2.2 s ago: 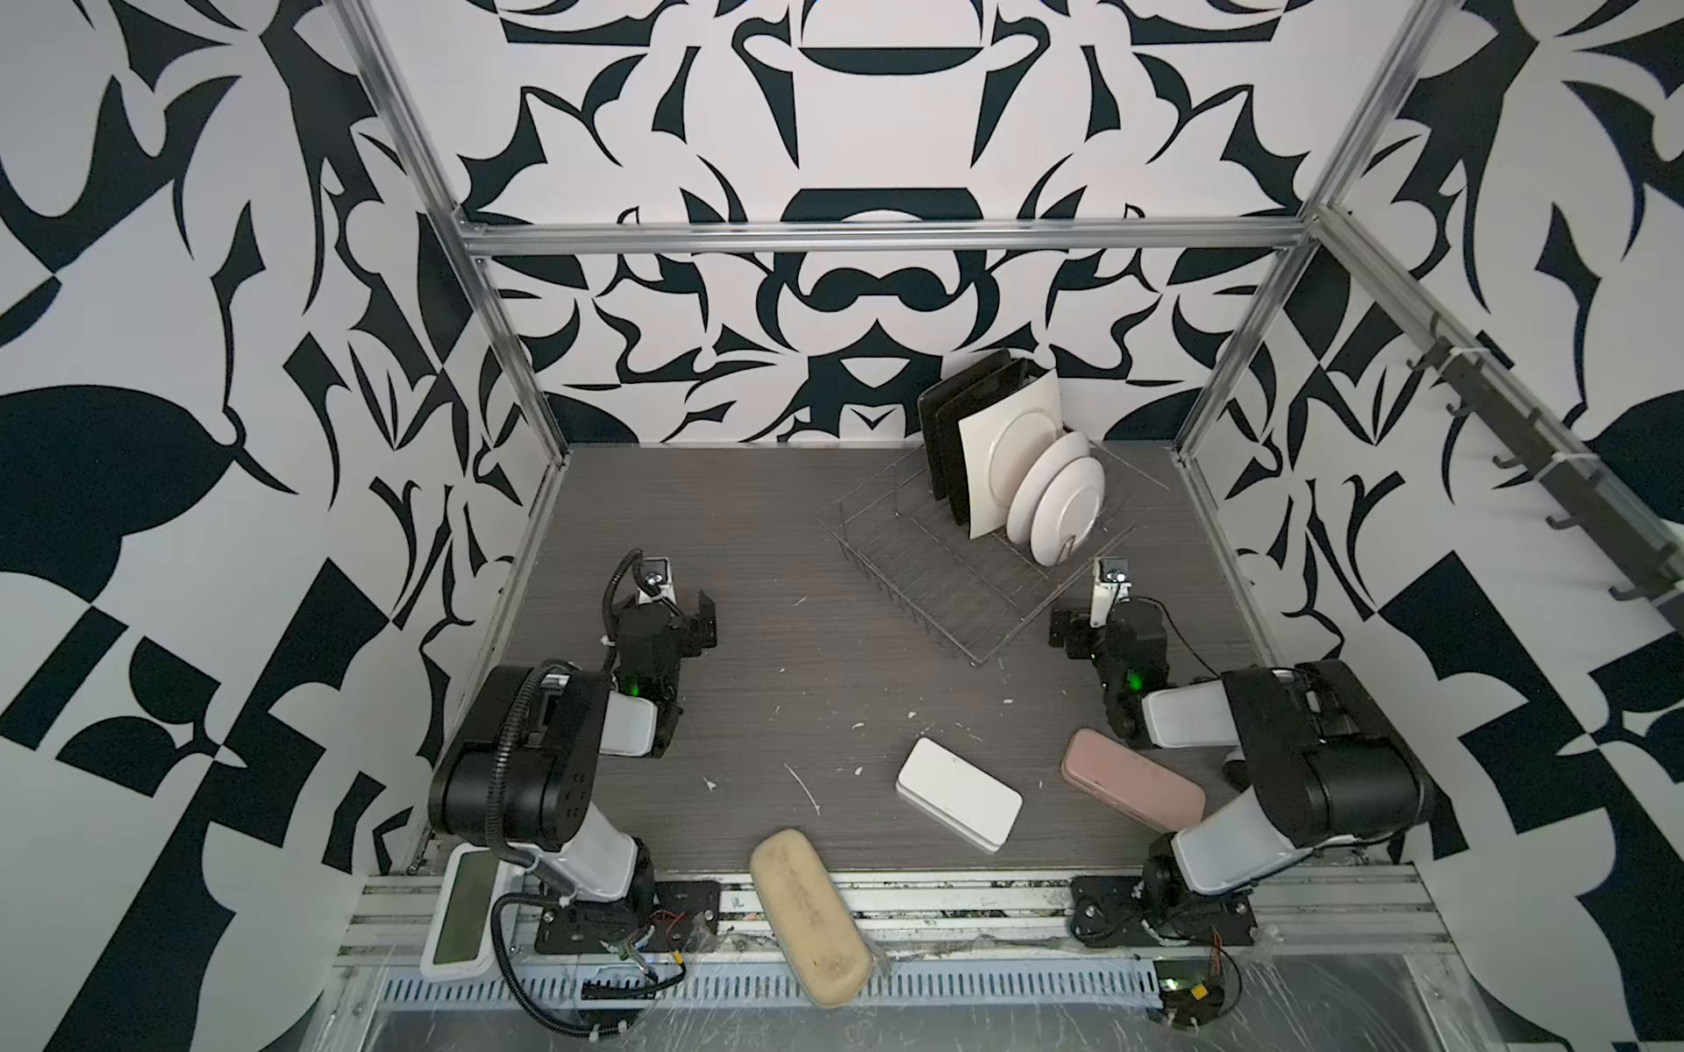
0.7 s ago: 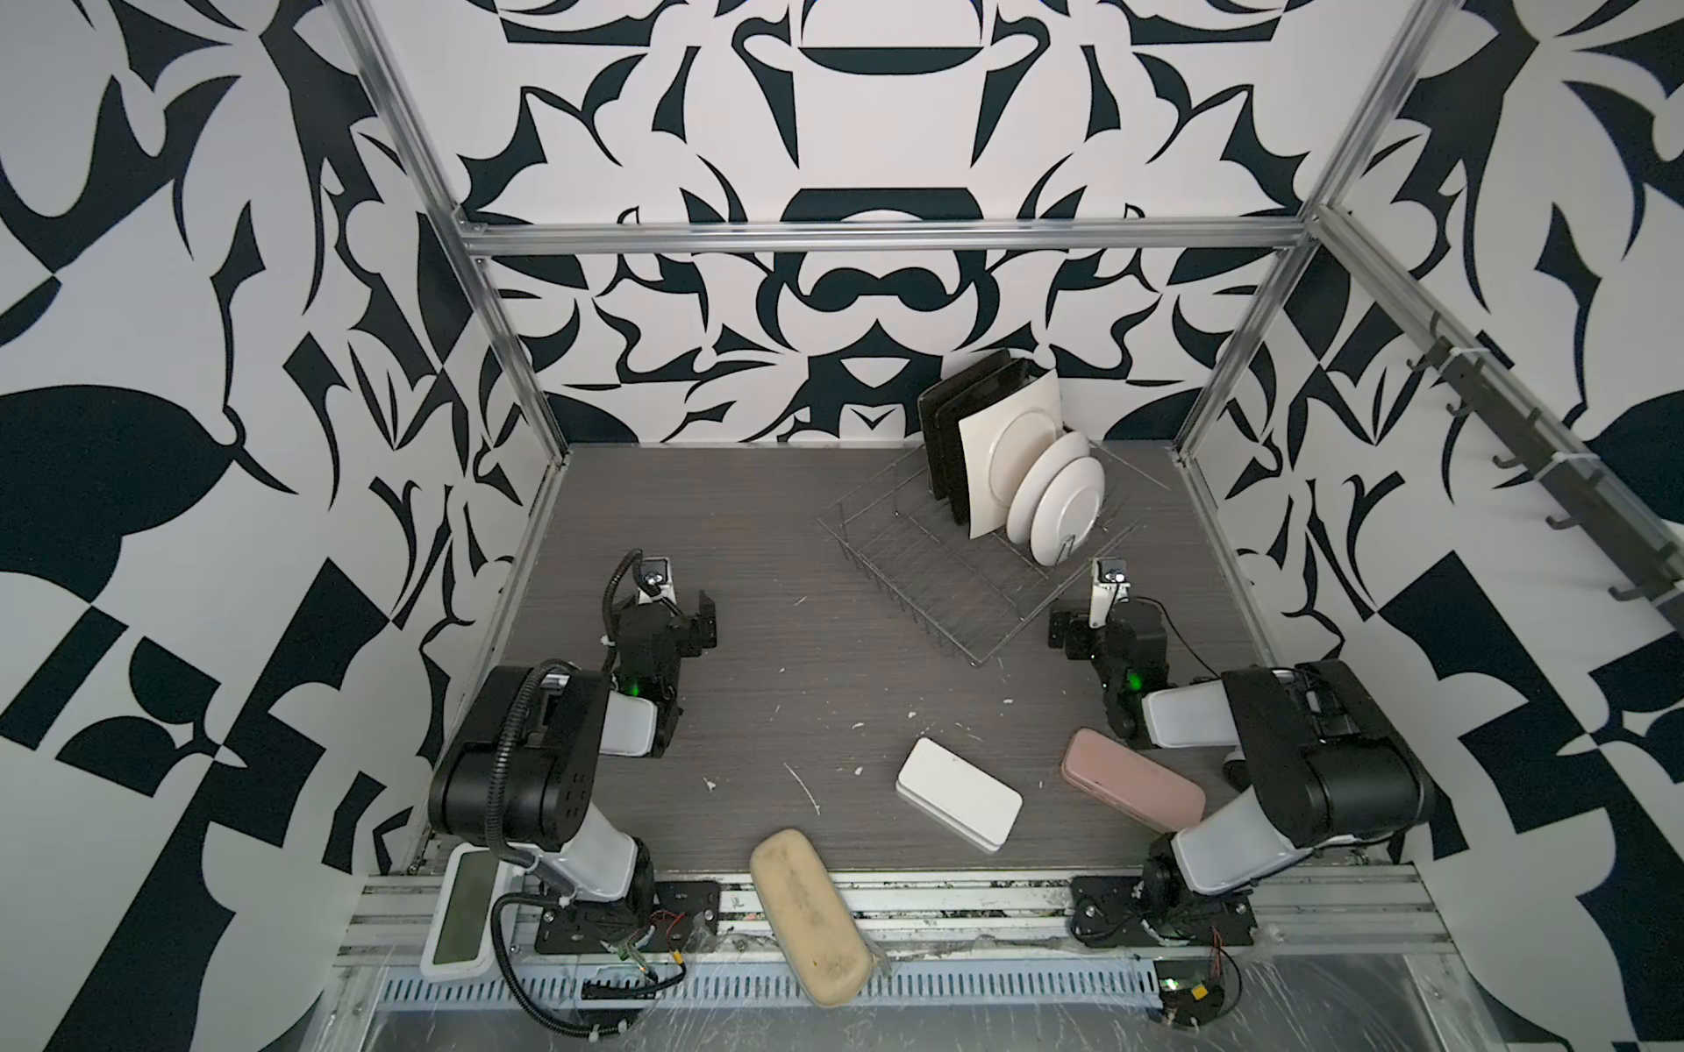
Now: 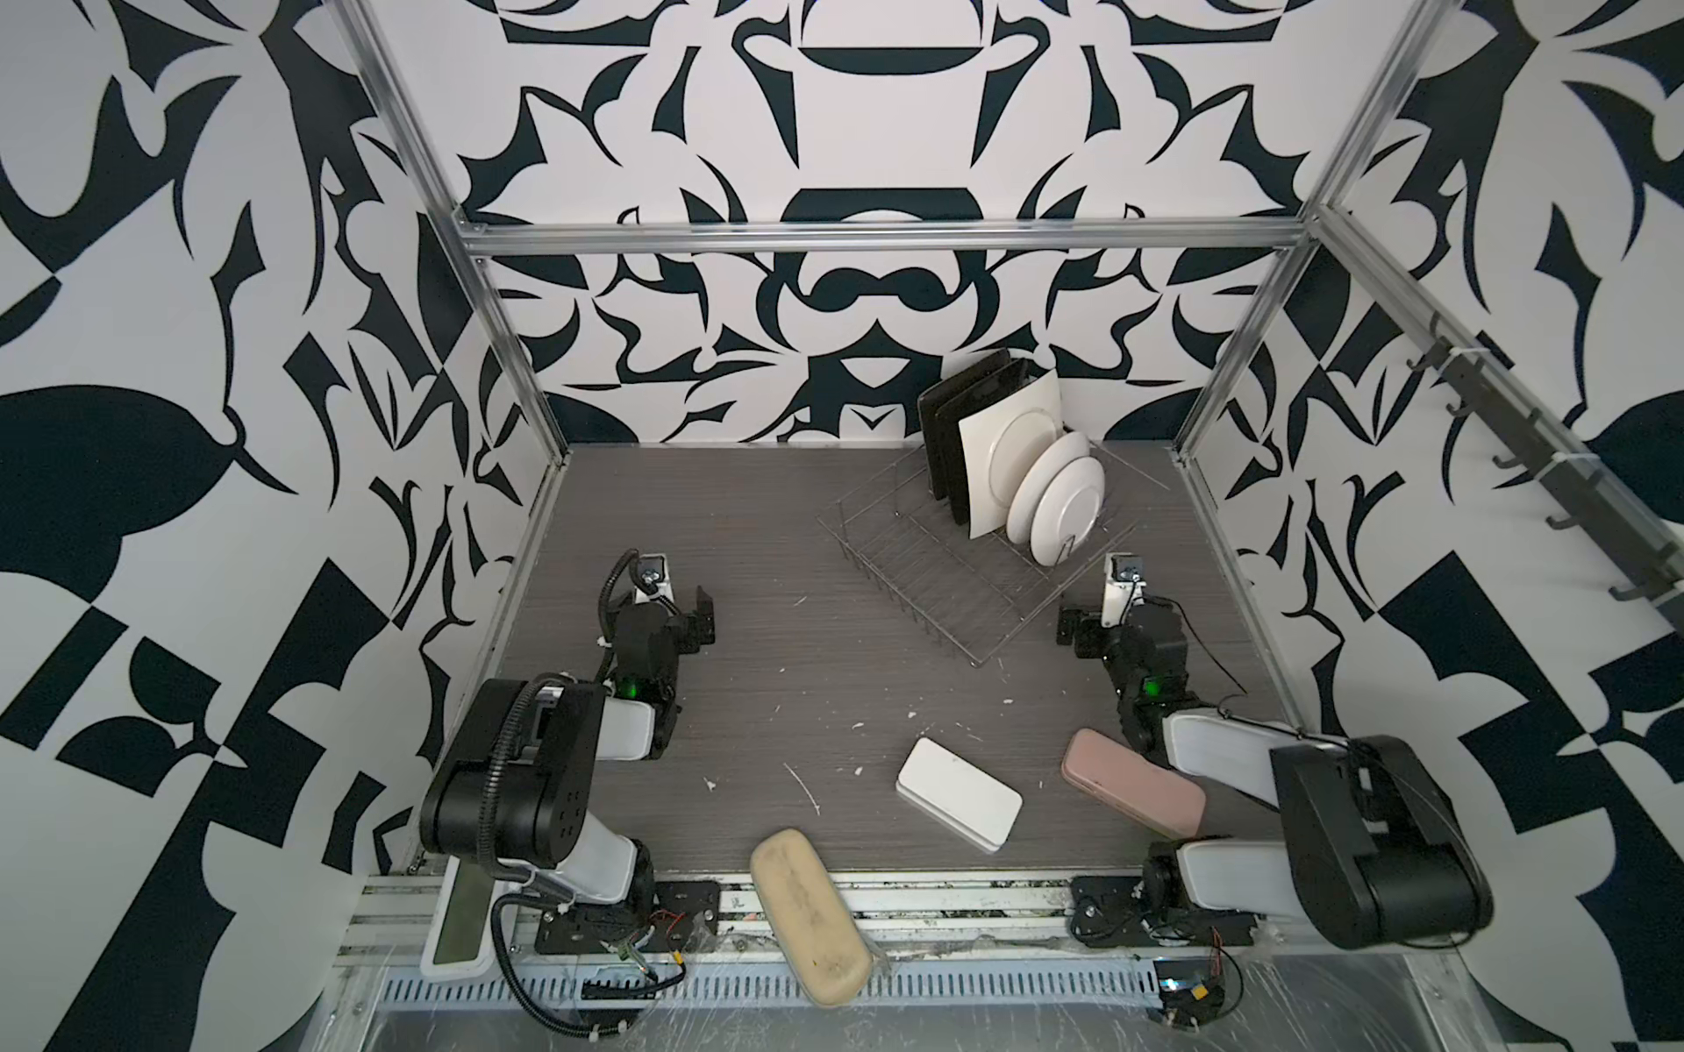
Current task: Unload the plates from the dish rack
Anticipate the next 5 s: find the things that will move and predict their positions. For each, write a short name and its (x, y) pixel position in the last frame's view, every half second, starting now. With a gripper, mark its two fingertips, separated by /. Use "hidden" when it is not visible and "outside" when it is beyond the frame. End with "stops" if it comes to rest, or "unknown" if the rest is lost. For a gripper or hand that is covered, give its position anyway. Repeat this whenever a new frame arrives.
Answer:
robot's left gripper: (631, 594)/(697, 589) (618, 545)/(693, 541) (642, 587)/(712, 575) (646, 624)/(712, 609) (663, 639)/(724, 616) (683, 624)/(740, 601) (694, 604)/(751, 583) stops
robot's right gripper: (1065, 595)/(1133, 595) (1100, 586)/(1174, 595) (1132, 591)/(1210, 615) (1109, 597)/(1189, 631) (1046, 536)/(1116, 567) (979, 494)/(1042, 520) (940, 467)/(990, 481) (955, 448)/(996, 458) (964, 441)/(999, 450) stops

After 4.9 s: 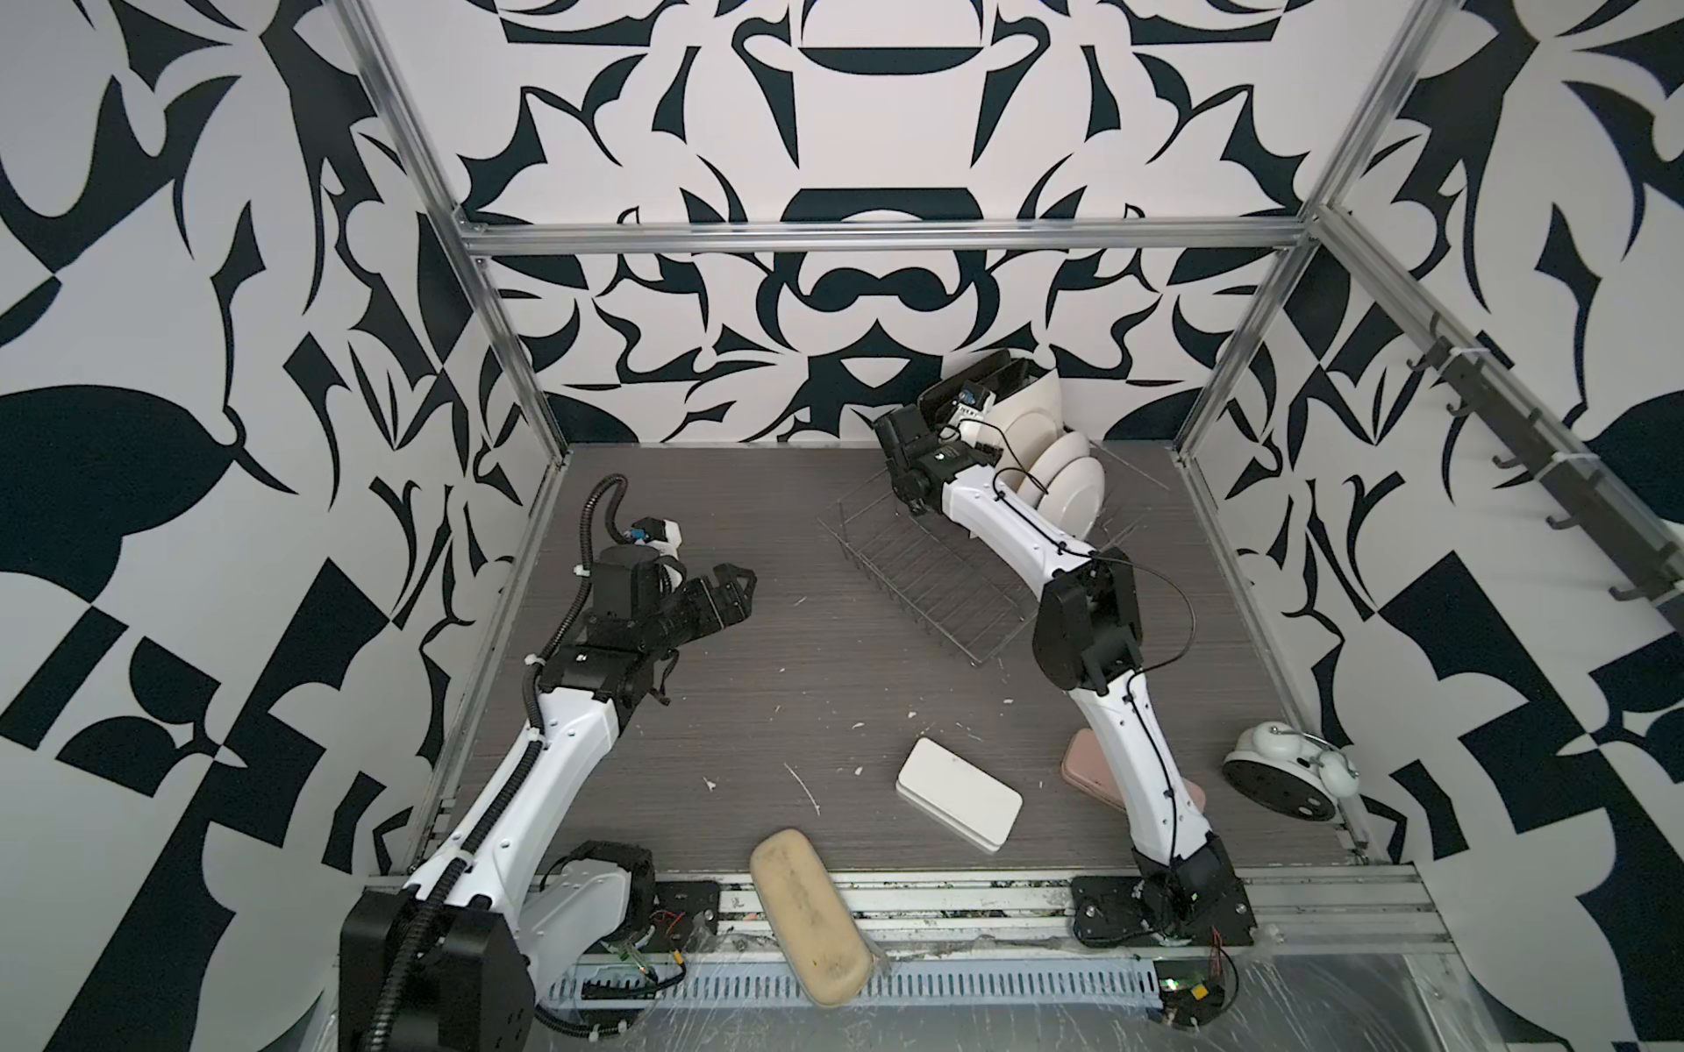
white square plate: (1013, 455) (1013, 455) (1013, 455) (1012, 454) (1010, 452) (1005, 444) (1002, 443) (999, 441) (994, 433) (989, 427) (988, 417)
robot's right gripper: (975, 438)/(1001, 450) (978, 452)/(999, 462) (983, 457)/(1003, 466) (991, 454)/(1004, 460) (995, 451)/(1005, 456) (997, 447)/(1005, 451) (996, 449)/(1004, 453) (990, 444)/(998, 448) (981, 428)/(989, 431) stops

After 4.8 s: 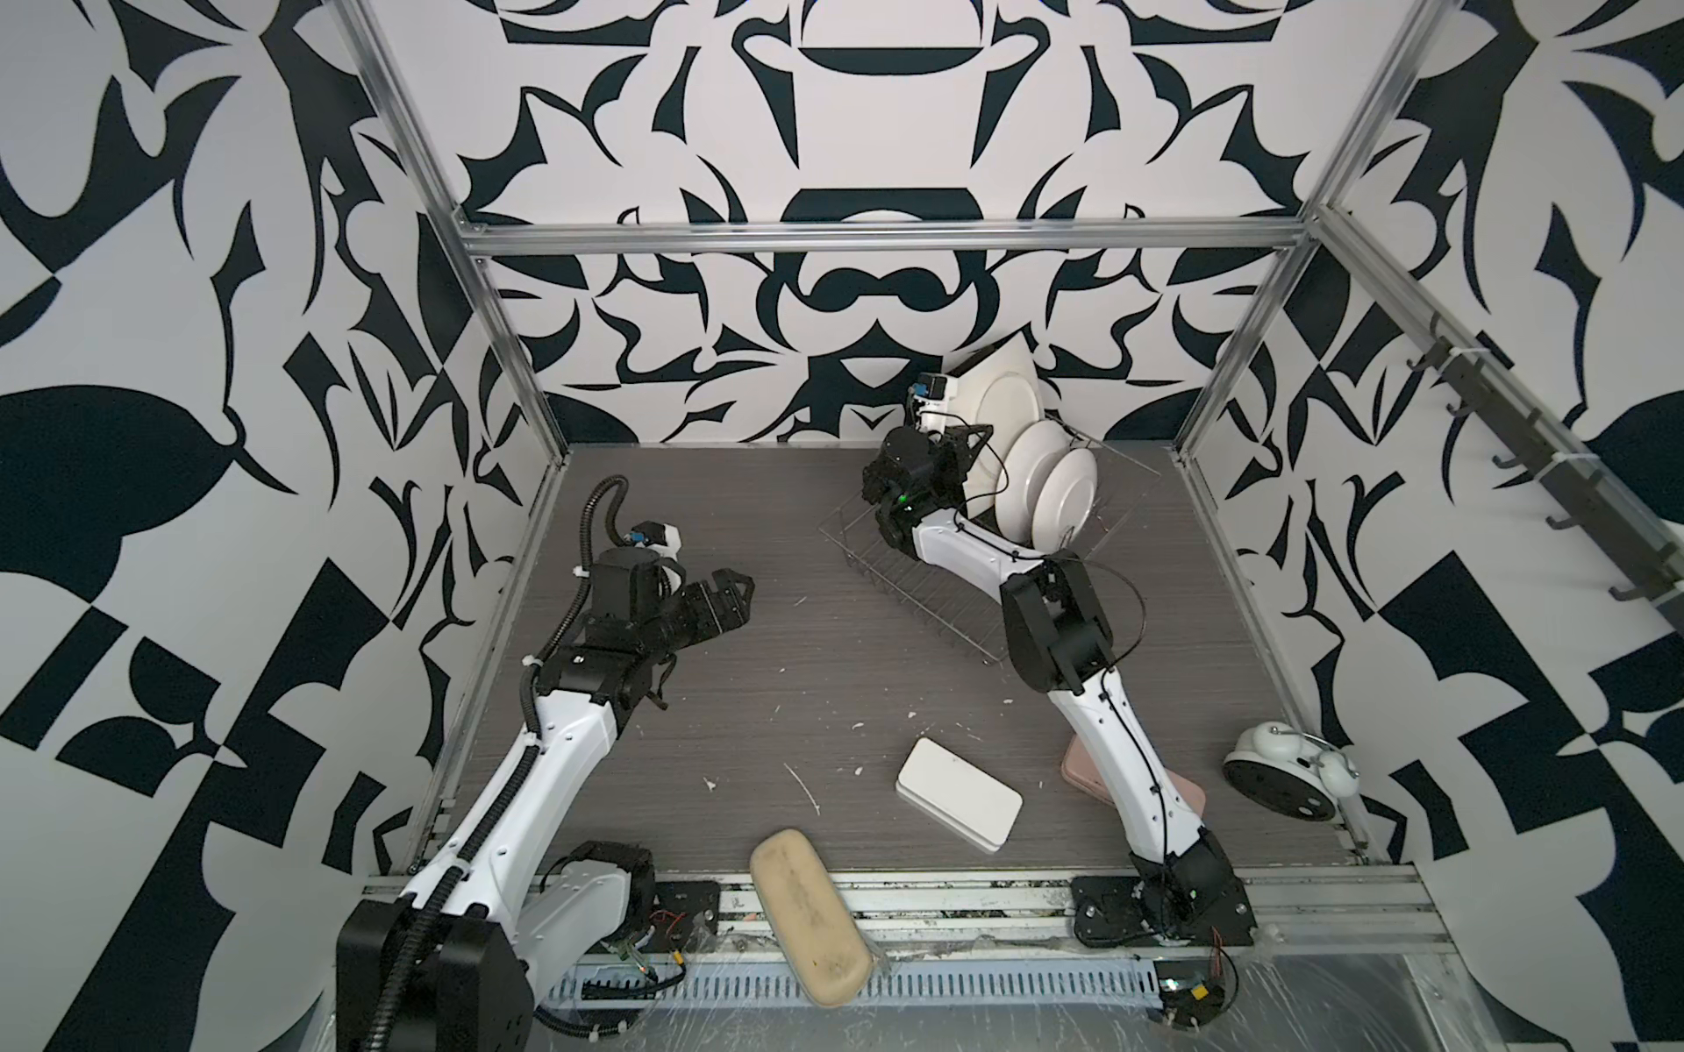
white square plate: (989, 421) (987, 410) (992, 384) (1002, 337) (1005, 310) (949, 431) (850, 466) (820, 470) (812, 477) (806, 481) (788, 487)
robot's left gripper: (696, 604)/(751, 583) (695, 604)/(750, 583) (693, 603)/(748, 581) (692, 602)/(746, 578) (709, 586)/(757, 557) (737, 560)/(767, 522) (748, 550)/(761, 507) (745, 540)/(756, 501) (752, 519)/(759, 496) (758, 507)/(760, 498) (753, 500)/(754, 493)
robot's right gripper: (980, 421)/(988, 424) (974, 406)/(983, 410) (978, 380)/(988, 384) (990, 340)/(1002, 343) (1016, 346)/(1033, 345) (998, 439)/(1006, 445) (880, 476)/(884, 482) (855, 484)/(857, 491) (850, 485)/(851, 493) (840, 494)/(841, 502) (843, 479)/(842, 500)

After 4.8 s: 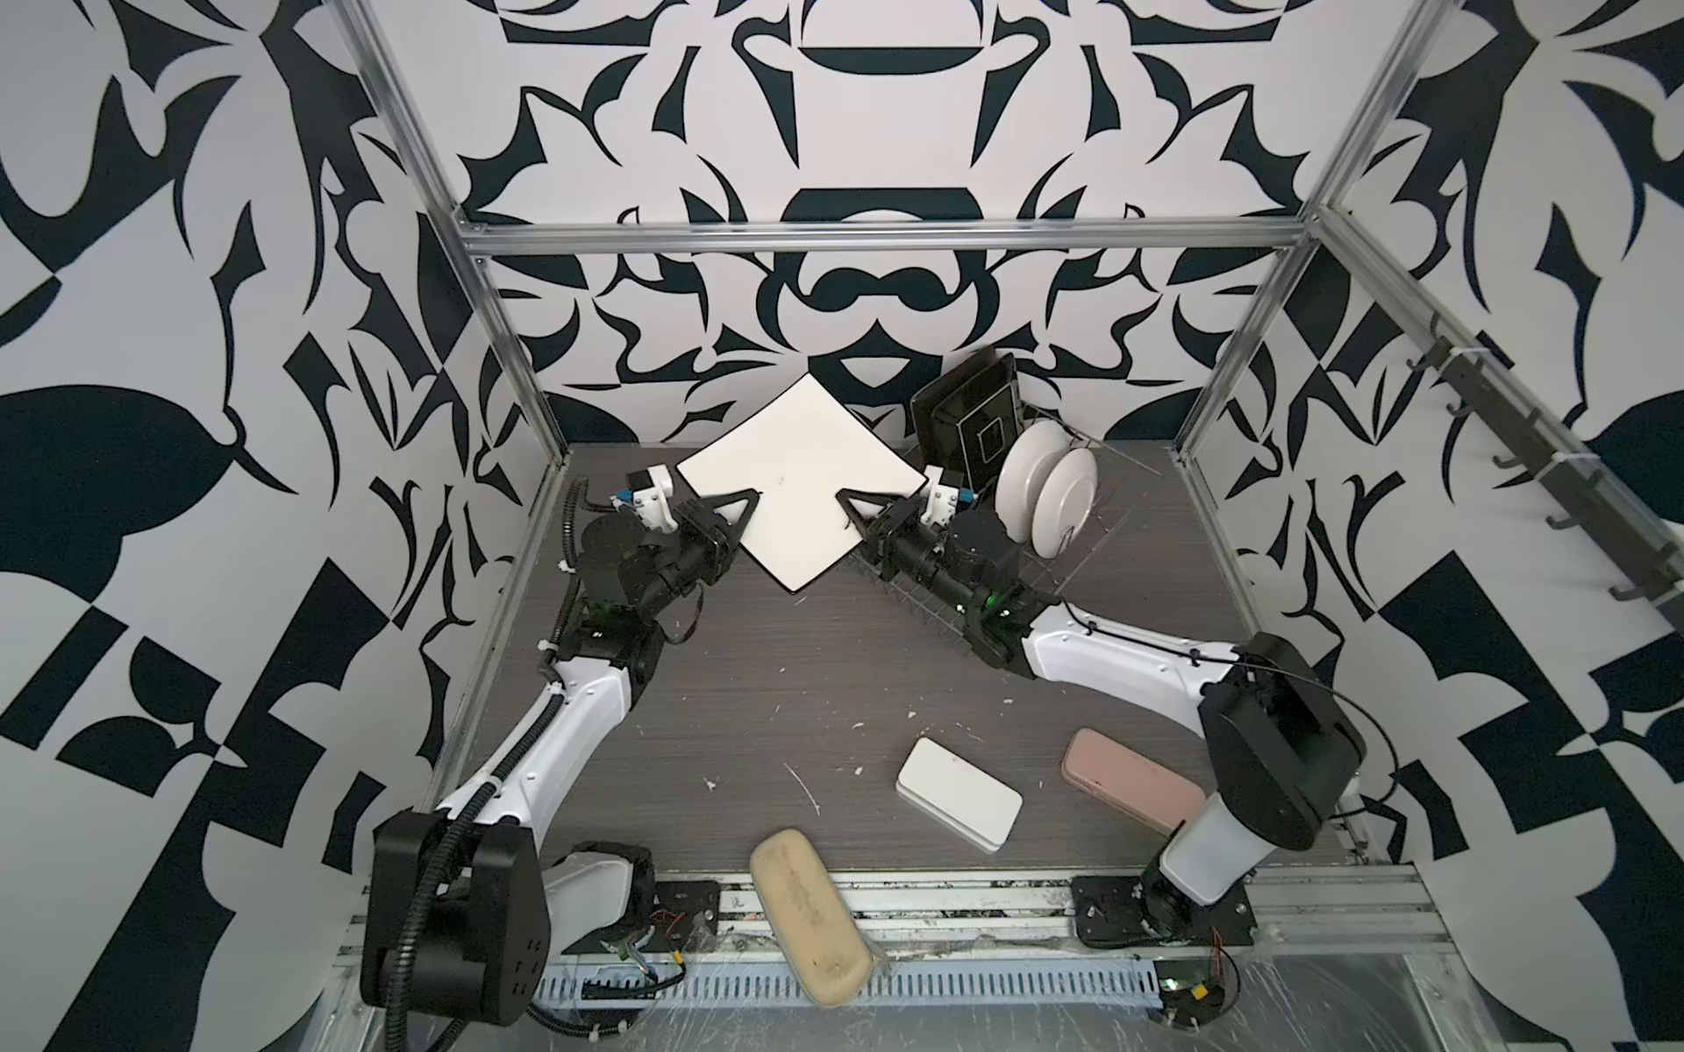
white square plate: (803, 481) (765, 495) (728, 509) (684, 534) (659, 554) (634, 573) stops
robot's left gripper: (756, 502)/(758, 495) (749, 506)/(750, 500) (709, 513)/(710, 506) (658, 560)/(659, 551) (626, 584)/(626, 575) (608, 601)/(607, 592) (605, 598)/(604, 589) (605, 589)/(604, 581) (607, 595)/(605, 571) (609, 606)/(606, 569) (611, 618)/(608, 571)
robot's right gripper: (839, 492)/(839, 501) (848, 473)/(848, 505) (882, 463)/(878, 497) (903, 449)/(895, 483) (898, 464)/(897, 497) (901, 471)/(903, 504) (904, 479)/(906, 512) stops

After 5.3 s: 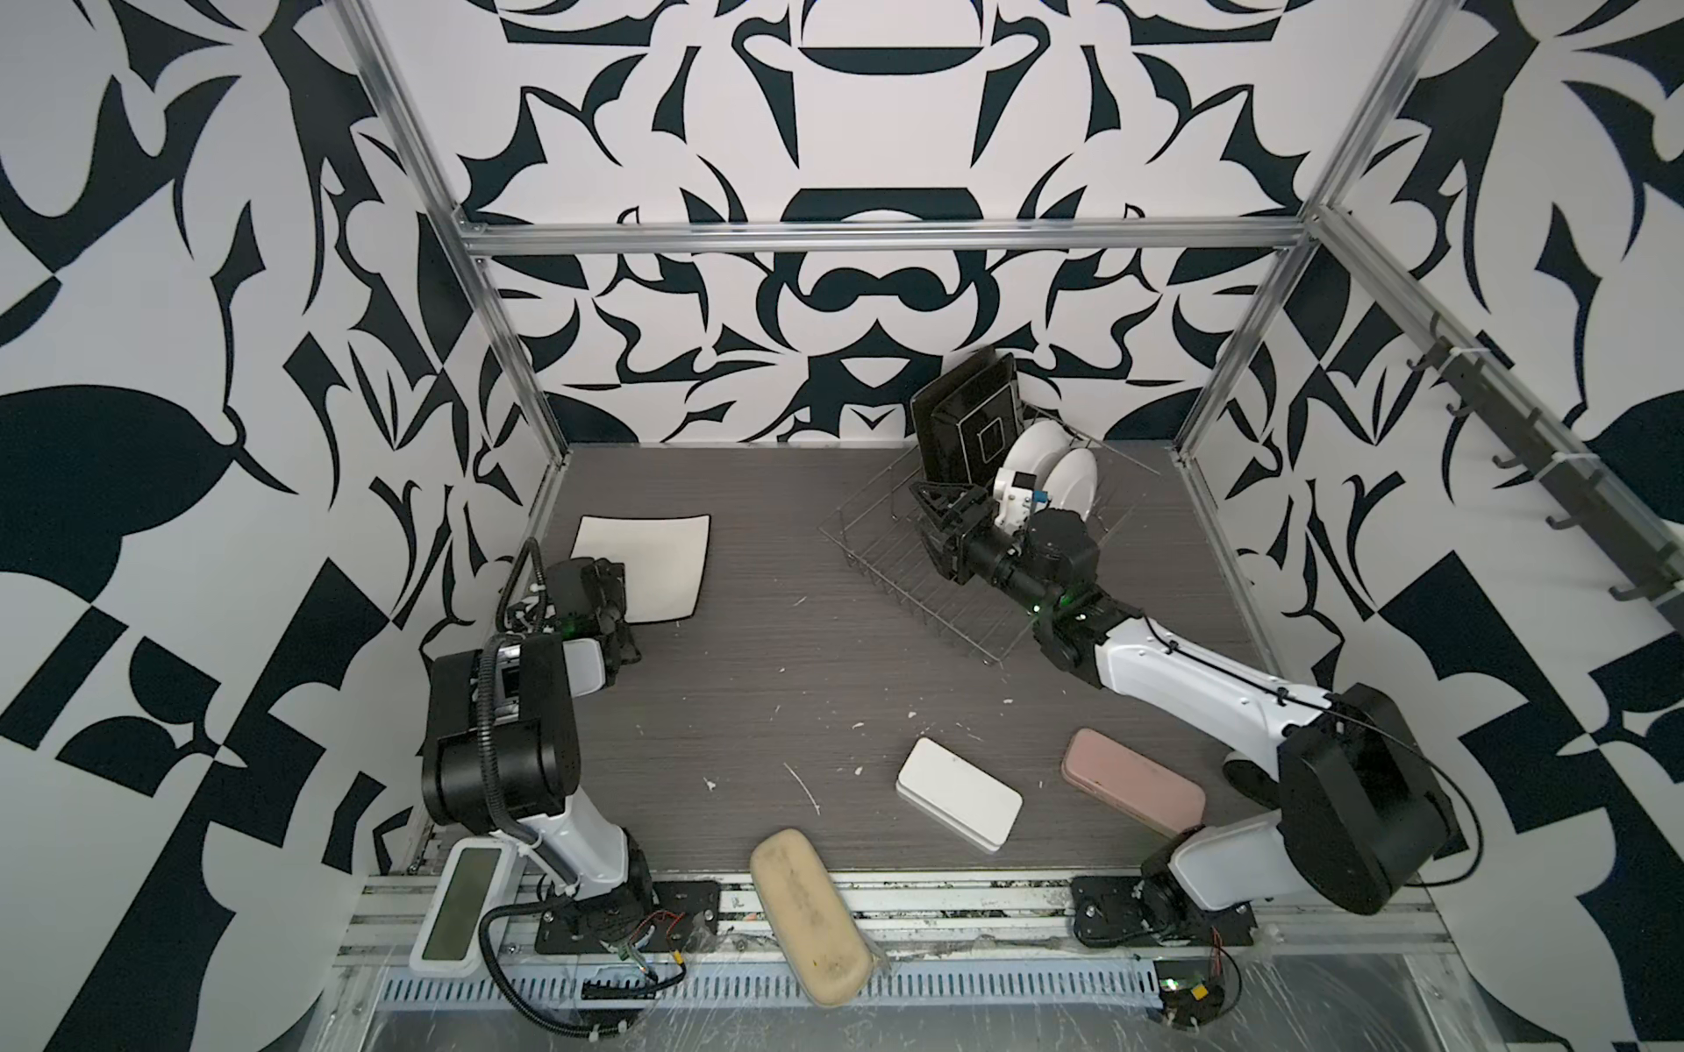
robot's left gripper: (610, 614)/(607, 564) (613, 600)/(609, 548) (613, 589)/(610, 531) (613, 591)/(610, 533) (610, 605)/(609, 545) (607, 638)/(614, 576) (622, 618)/(646, 559) (626, 604)/(657, 548) stops
robot's right gripper: (913, 485)/(916, 518) (914, 488)/(917, 521) (919, 489)/(922, 523) (922, 492)/(925, 526) (931, 497)/(934, 530) (965, 521)/(977, 554) (996, 493)/(1032, 518) (915, 473)/(962, 483) (914, 457)/(956, 457) (913, 439)/(949, 438) (922, 437)/(957, 435)

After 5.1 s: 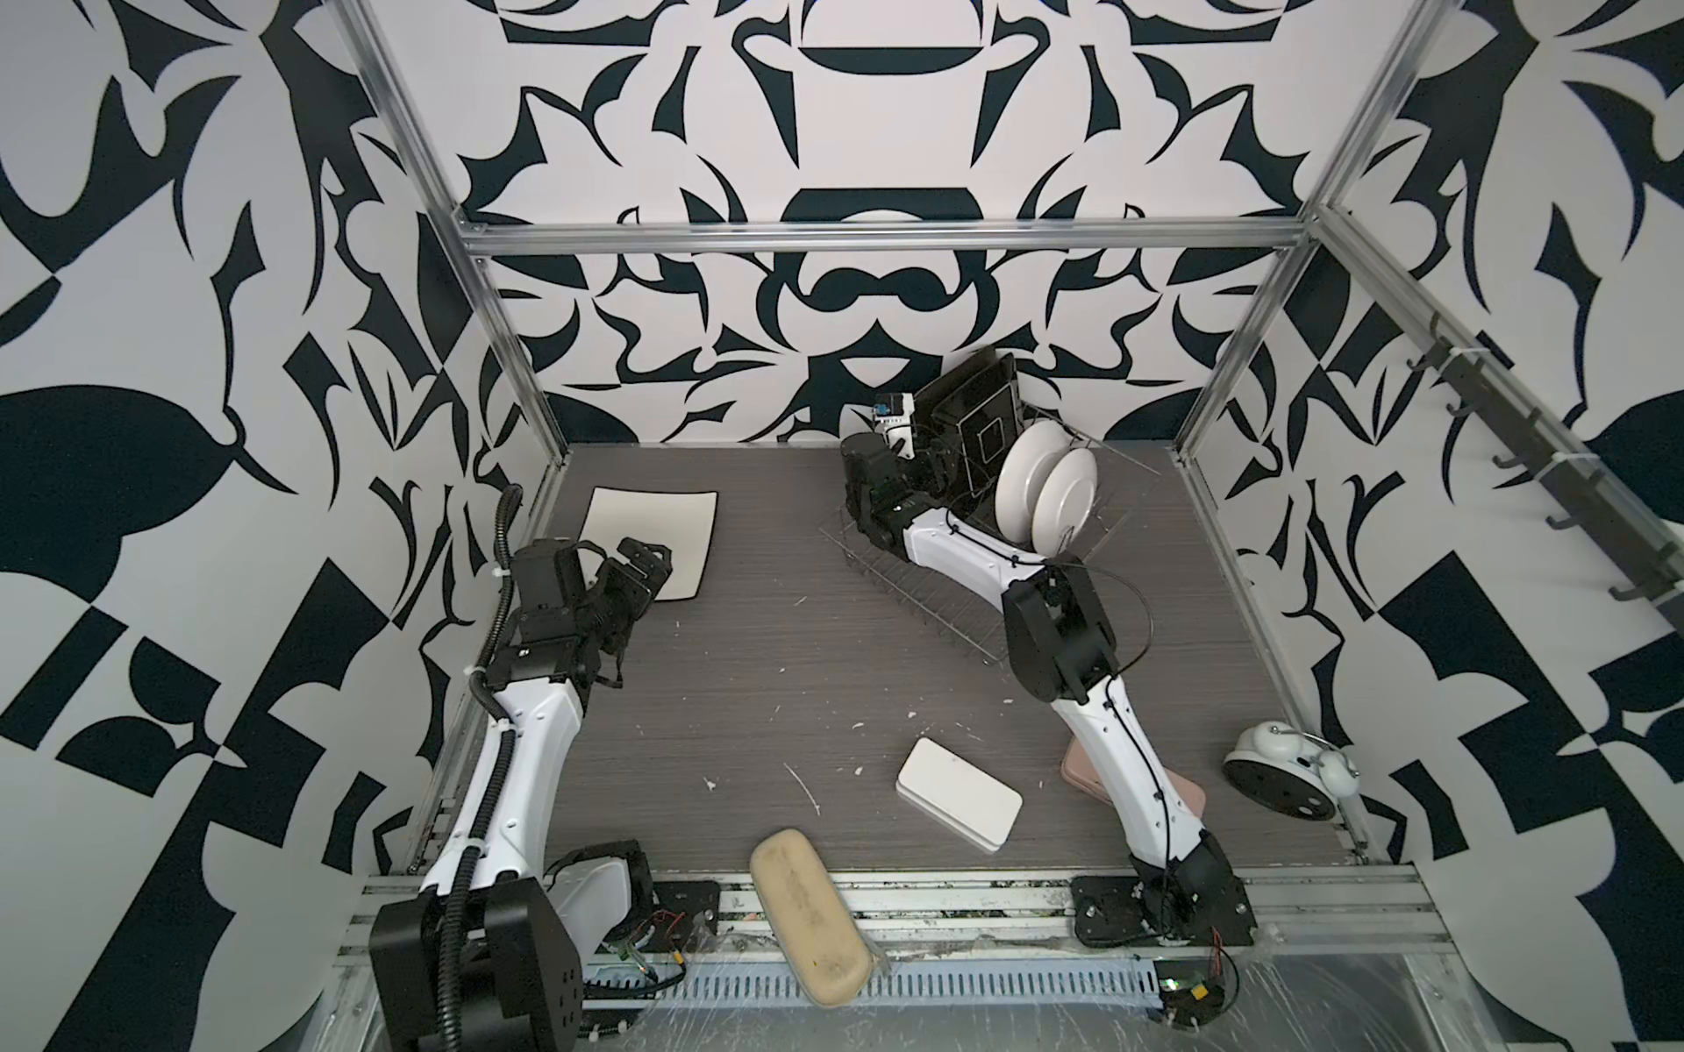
robot's right gripper: (924, 437)/(958, 435) (935, 423)/(965, 424) (939, 429)/(964, 431) (951, 427)/(971, 430) (952, 416)/(966, 419) (963, 418)/(972, 420) stops

